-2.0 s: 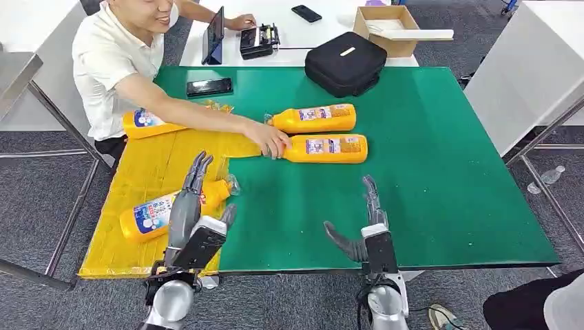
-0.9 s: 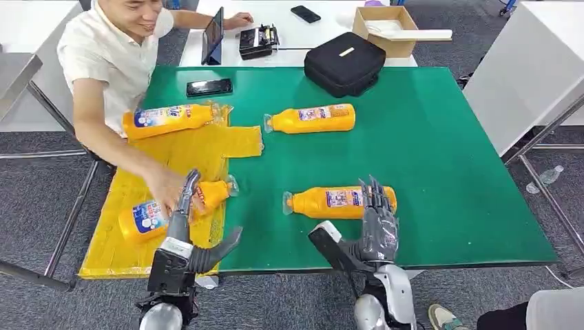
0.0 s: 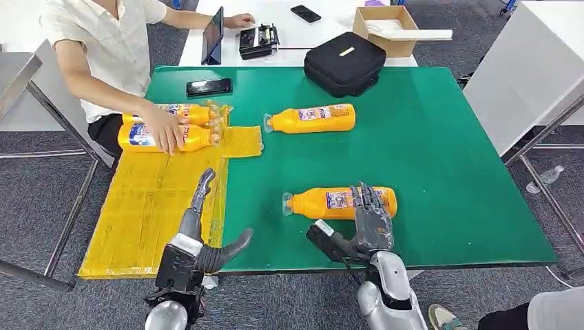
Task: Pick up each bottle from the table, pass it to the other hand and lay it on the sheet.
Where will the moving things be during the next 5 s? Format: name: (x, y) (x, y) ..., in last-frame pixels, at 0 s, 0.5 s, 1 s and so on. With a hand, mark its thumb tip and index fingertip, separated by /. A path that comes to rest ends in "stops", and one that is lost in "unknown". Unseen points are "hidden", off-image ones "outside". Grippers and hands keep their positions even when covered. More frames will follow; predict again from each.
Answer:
orange detergent bottle: (341, 203) (341, 202) (341, 200) (342, 197) (343, 192) (344, 188) (346, 184) (346, 184) (310, 181) (280, 186) (263, 189)
left robot hand: (251, 230)/(213, 170) (254, 231)/(218, 170) (265, 230)/(231, 167) (268, 230)/(235, 166) (269, 230)/(236, 166) (269, 230)/(236, 165) (270, 229)/(237, 165) (271, 229)/(238, 165) (271, 233)/(244, 185) (272, 229)/(240, 181) (268, 224)/(234, 173)
right robot hand: (330, 232)/(352, 186) (332, 229)/(354, 187) (336, 217)/(360, 171) (339, 214)/(362, 172) (345, 210)/(364, 172) (351, 205)/(366, 172) (356, 202)/(367, 171) (356, 202)/(367, 171) (320, 211)/(328, 173) (297, 213)/(302, 172) (284, 215)/(285, 174)
human hand on the left: (189, 120)/(182, 146) (161, 60)/(167, 64) (173, 55)/(179, 60) (175, 53)/(181, 58) (175, 55)/(181, 61) (175, 58)/(181, 63) (173, 60)/(179, 66) (173, 60)/(179, 66) (172, 57)/(178, 62) stops
human hand on the right: (245, 27)/(255, 23) (245, 29)/(255, 26) (245, 30)/(255, 26) (243, 32)/(254, 27) (243, 34)/(254, 30) (243, 37)/(254, 32) (242, 38)/(253, 35) (242, 38)/(253, 35) (241, 35)/(252, 31) stops

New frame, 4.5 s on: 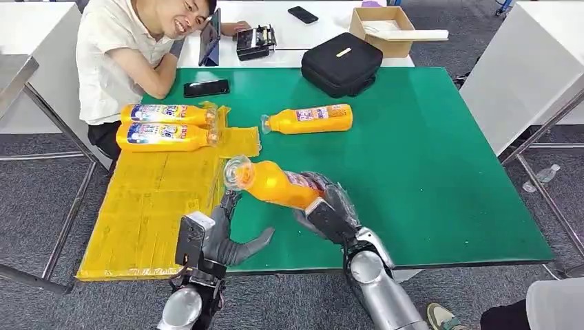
orange detergent bottle: (280, 186) (263, 189) (246, 192) (233, 197) (228, 197) (227, 195) (226, 192) (225, 189) (181, 191) (169, 192) (178, 204)
left robot hand: (272, 229)/(240, 181) (268, 224)/(234, 173) (264, 219)/(229, 166) (256, 212)/(224, 162) (248, 203)/(226, 164) (249, 199)/(226, 166) (250, 198)/(226, 164) (252, 196)/(228, 160) (214, 197)/(186, 161) (200, 199)/(172, 164) (205, 214)/(187, 179)
right robot hand: (297, 213)/(302, 172) (284, 215)/(285, 174) (272, 217)/(268, 175) (259, 222)/(255, 180) (248, 228)/(252, 185) (245, 229)/(250, 186) (246, 231)/(256, 182) (247, 234)/(266, 177) (294, 207)/(335, 152) (311, 198)/(358, 144) (311, 197)/(359, 144)

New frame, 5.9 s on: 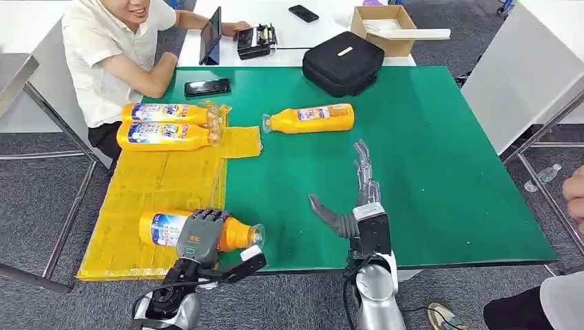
orange detergent bottle: (200, 232) (204, 222) (209, 211) (213, 203) (211, 209) (209, 211) (208, 211) (208, 211) (208, 211) (206, 209) (195, 196)
orange detergent bottle: (309, 119) (311, 120) (312, 121) (313, 121) (313, 121) (313, 120) (313, 119) (323, 140) (339, 175) (352, 202) (350, 198)
left robot hand: (219, 246)/(225, 213) (224, 238)/(233, 200) (228, 229)/(237, 191) (233, 225)/(240, 192) (241, 235)/(252, 198) (247, 240)/(261, 197) (254, 240)/(269, 193) (256, 234)/(259, 183) (256, 225)/(238, 168) (257, 218)/(223, 156) (263, 220)/(230, 157)
right robot hand: (309, 196)/(357, 143) (309, 198)/(354, 147) (310, 199)/(353, 150) (314, 199)/(356, 153) (318, 201)/(360, 157) (320, 202)/(362, 159) (320, 203)/(363, 159) (334, 210)/(371, 165) (356, 222)/(383, 176) (372, 230)/(391, 183) (364, 219)/(377, 171)
human hand on the left: (172, 55)/(178, 60) (175, 56)/(181, 62) (178, 58)/(183, 64) (180, 59)/(185, 64) (178, 57)/(184, 63) (177, 55)/(183, 61) (196, 42)/(204, 42) (235, 75)/(240, 76) (277, 143)/(275, 154) (299, 194)/(291, 214) (240, 181)/(229, 206)

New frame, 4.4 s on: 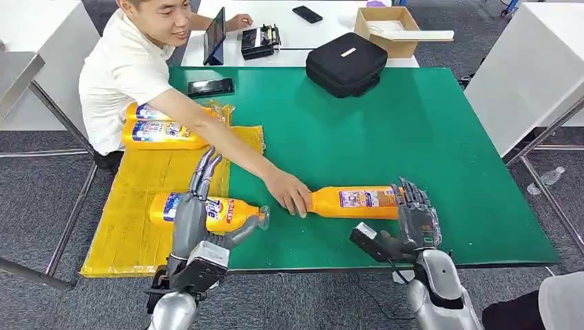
orange detergent bottle: (208, 211) (197, 199) (186, 182) (176, 156) stops
orange detergent bottle: (352, 202) (351, 198) (349, 195) (348, 193) (351, 192) (360, 193) (364, 196) (346, 204) (304, 211) (282, 204) (278, 196)
left robot hand: (256, 218)/(222, 156) (261, 219)/(229, 157) (267, 221)/(236, 158) (271, 224)/(243, 159) (273, 225)/(245, 160) (277, 227)/(250, 162) (278, 228)/(252, 162) (273, 227)/(244, 168) (262, 224)/(228, 177) (259, 222)/(227, 177) (266, 226)/(238, 180)
right robot hand: (374, 232)/(393, 185) (366, 221)/(380, 173) (358, 213)/(367, 165) (358, 210)/(363, 167) (362, 208)/(368, 173) (375, 209)/(381, 179) (380, 212)/(386, 183) (363, 227)/(367, 191) (321, 242)/(325, 197) (299, 234)/(303, 189) (294, 228)/(299, 182)
human hand on the left: (311, 197)/(304, 216) (252, 184)/(241, 208) (202, 167)/(191, 195) (196, 135)/(191, 160) (176, 61)/(179, 70) (174, 53)/(180, 59) stops

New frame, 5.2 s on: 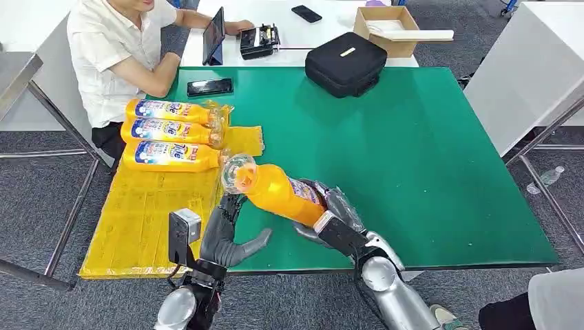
orange detergent bottle: (278, 194) (275, 196) (269, 195) (267, 193) (264, 195) (259, 202) (251, 201) (244, 201) (241, 195) stops
left robot hand: (270, 230)/(245, 182) (278, 235)/(246, 184) (277, 232)/(243, 181) (278, 230)/(244, 177) (275, 228)/(241, 173) (273, 224)/(242, 163) (266, 221)/(237, 160) (260, 217)/(233, 158) (258, 211)/(242, 162) (259, 209)/(247, 163) (263, 209)/(246, 162)
right robot hand: (295, 226)/(300, 181) (294, 229)/(299, 184) (285, 227)/(290, 184) (279, 226)/(285, 184) (276, 226)/(281, 184) (275, 228)/(277, 187) (270, 227)/(271, 186) (266, 227)/(264, 184) (265, 220)/(260, 175) (262, 217)/(259, 167) (259, 217)/(261, 161)

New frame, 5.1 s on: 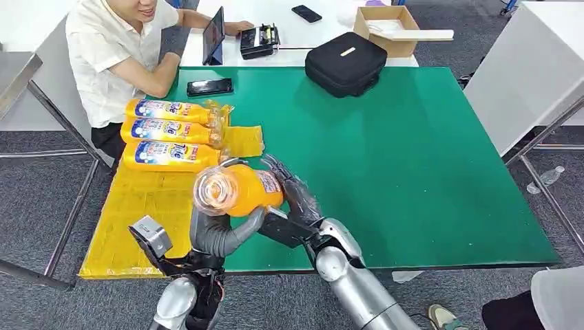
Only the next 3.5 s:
orange detergent bottle: (242, 191) (240, 190) (233, 187) (207, 180) (175, 182) (180, 195) (184, 205) (185, 211)
left robot hand: (264, 209)/(246, 161) (262, 212)/(245, 159) (256, 217)/(241, 158) (239, 210)/(228, 158) (215, 206)/(210, 161) (214, 215)/(212, 177) (214, 223)/(214, 188) (214, 227)/(214, 193)
right robot hand: (258, 217)/(262, 160) (259, 214)/(268, 160) (285, 206)/(306, 152) (322, 196)/(352, 141) (332, 201)/(364, 145) (338, 205)/(372, 151) (339, 207)/(375, 154) (339, 209)/(375, 156)

